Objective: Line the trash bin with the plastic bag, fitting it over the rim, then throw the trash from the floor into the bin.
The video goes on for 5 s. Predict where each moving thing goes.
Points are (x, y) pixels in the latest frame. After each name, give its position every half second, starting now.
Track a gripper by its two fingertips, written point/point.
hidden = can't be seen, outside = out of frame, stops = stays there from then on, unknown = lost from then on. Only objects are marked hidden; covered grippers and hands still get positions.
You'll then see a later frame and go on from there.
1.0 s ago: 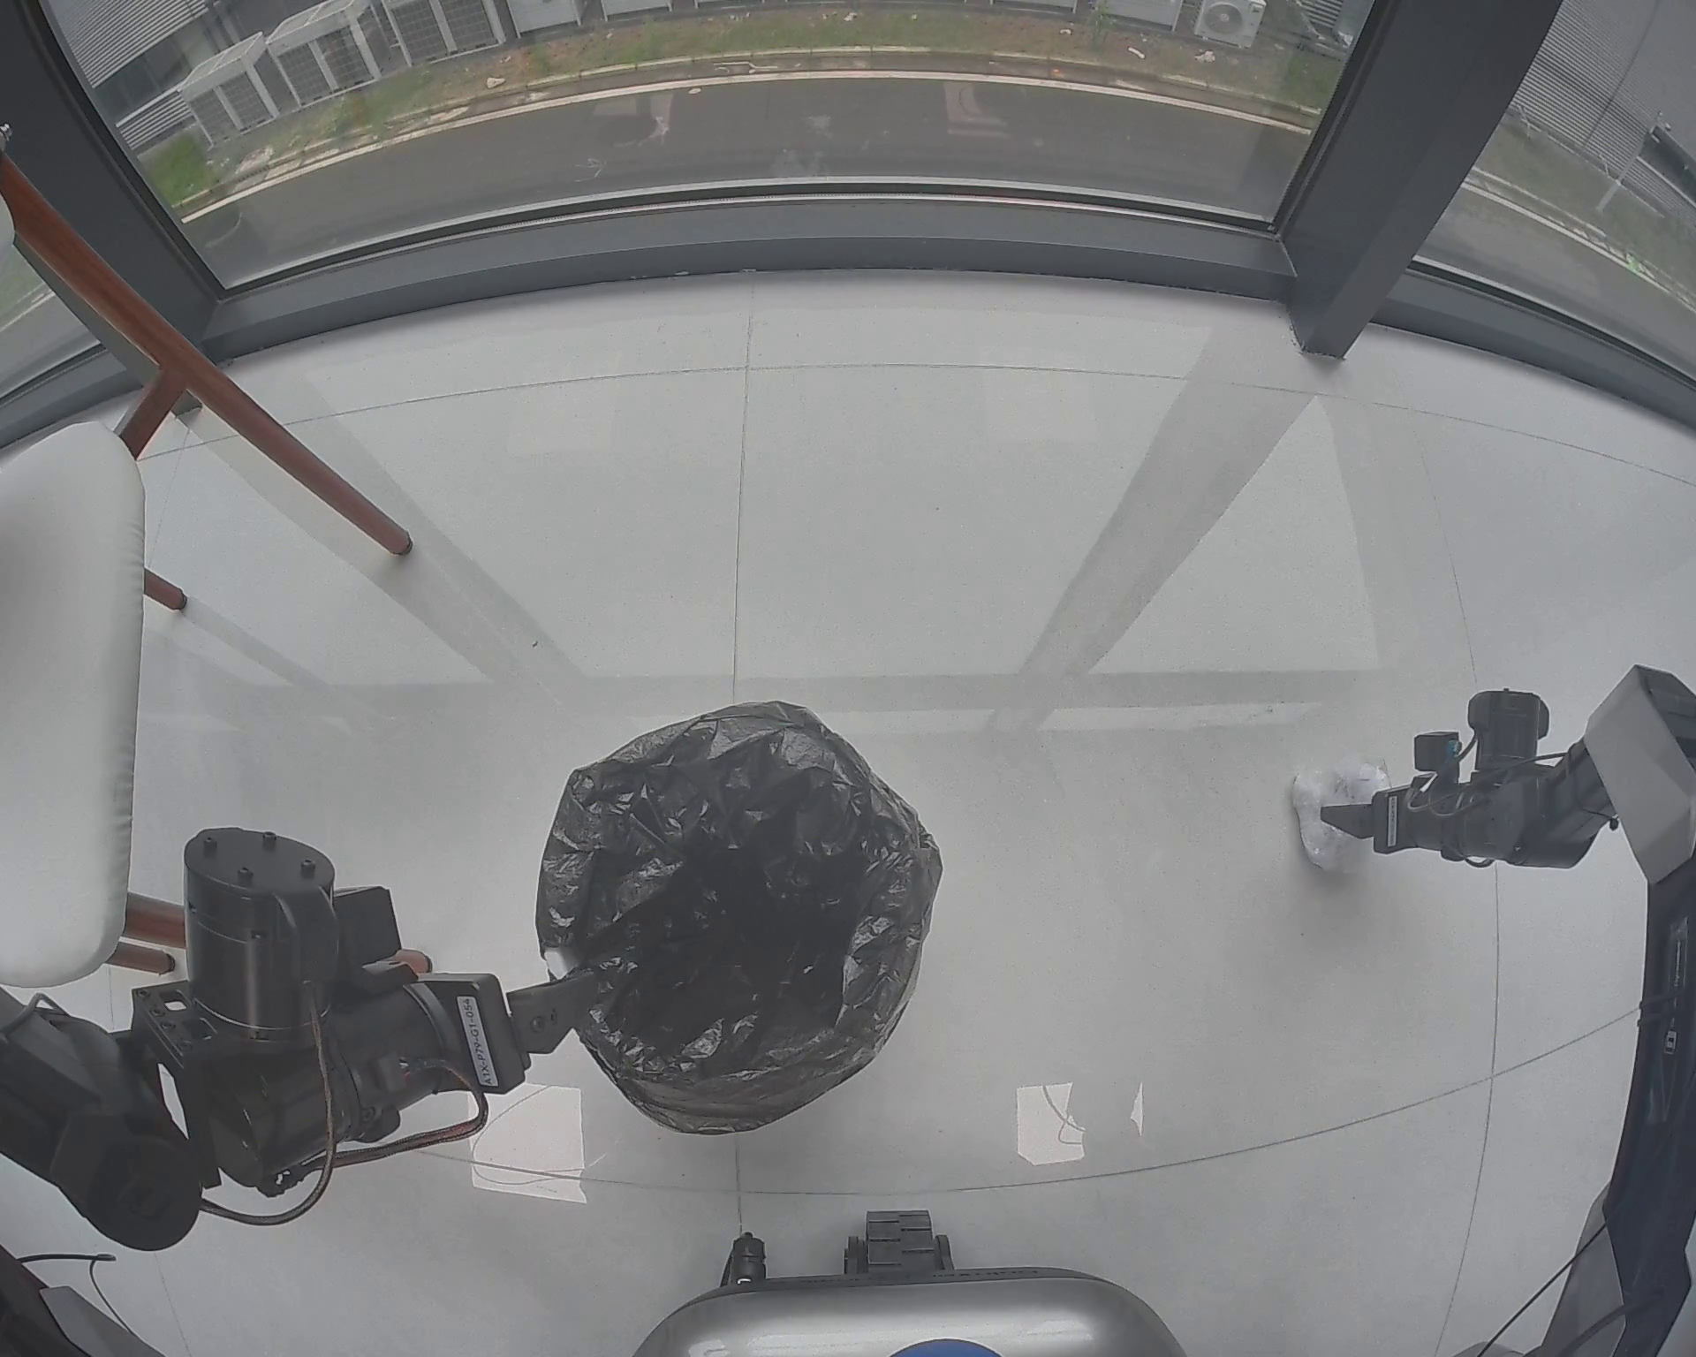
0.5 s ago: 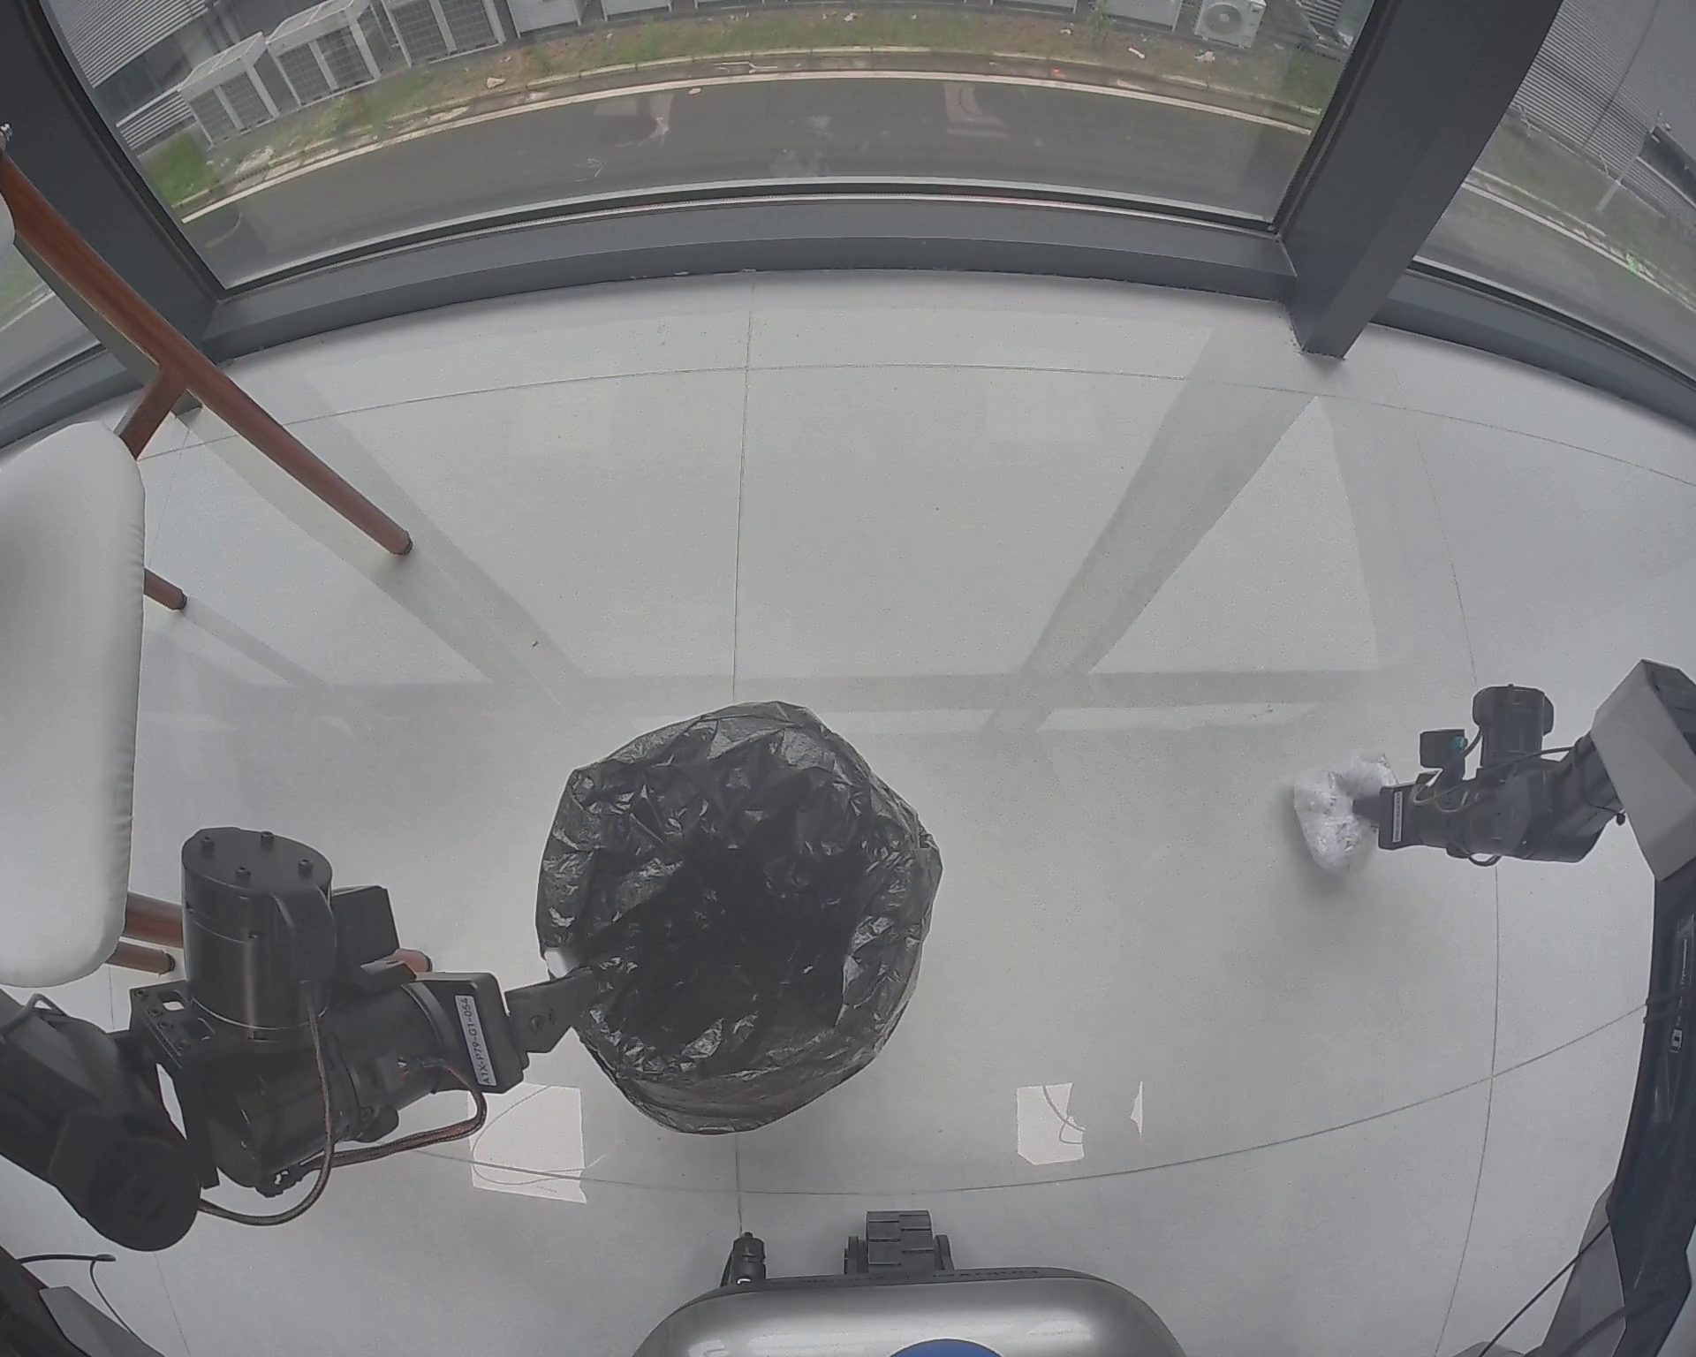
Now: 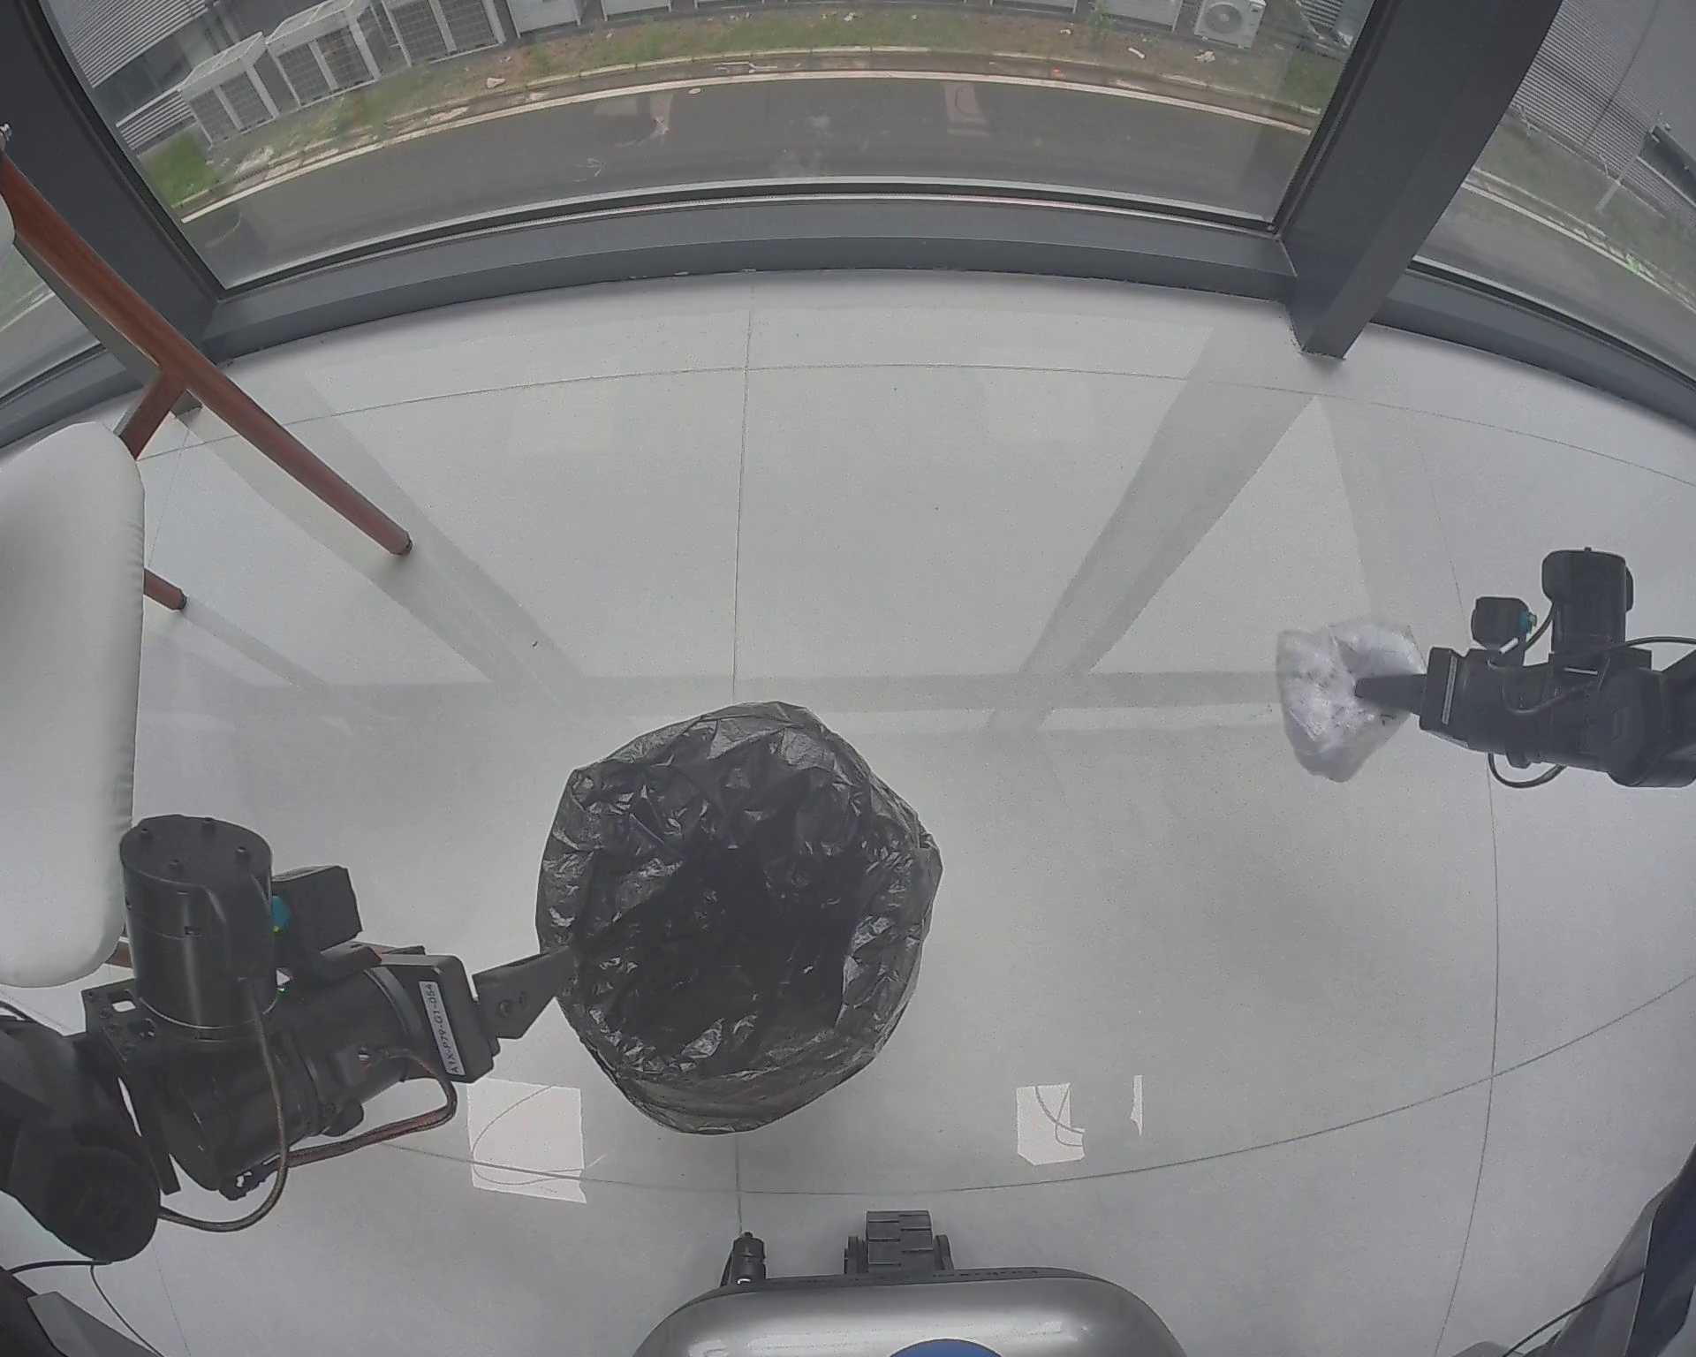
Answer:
crumpled white tissue: (1349, 694) (1134, 702) (876, 822) (778, 903) (754, 928) stops
robot's left gripper: (417, 956)/(557, 953) (279, 883)/(419, 894) (127, 872)/(251, 884) (81, 880)/(193, 892) (85, 891)/(198, 905) (91, 965)/(204, 992) (88, 1099)/(199, 1145) (89, 1159)/(203, 1212) stops
robot's right gripper: (1358, 691)/(1364, 693) (1149, 696)/(1156, 697) (885, 807)/(892, 804) (751, 900)/(817, 872) (810, 839)/(911, 807) (1295, 825)/(1368, 777) (1478, 1114)/(1561, 1040) (1474, 1225)/(1557, 1124) (1582, 1133)/(1675, 1064) (1570, 1151)/(1667, 1071) (1554, 1199)/(1644, 1091)

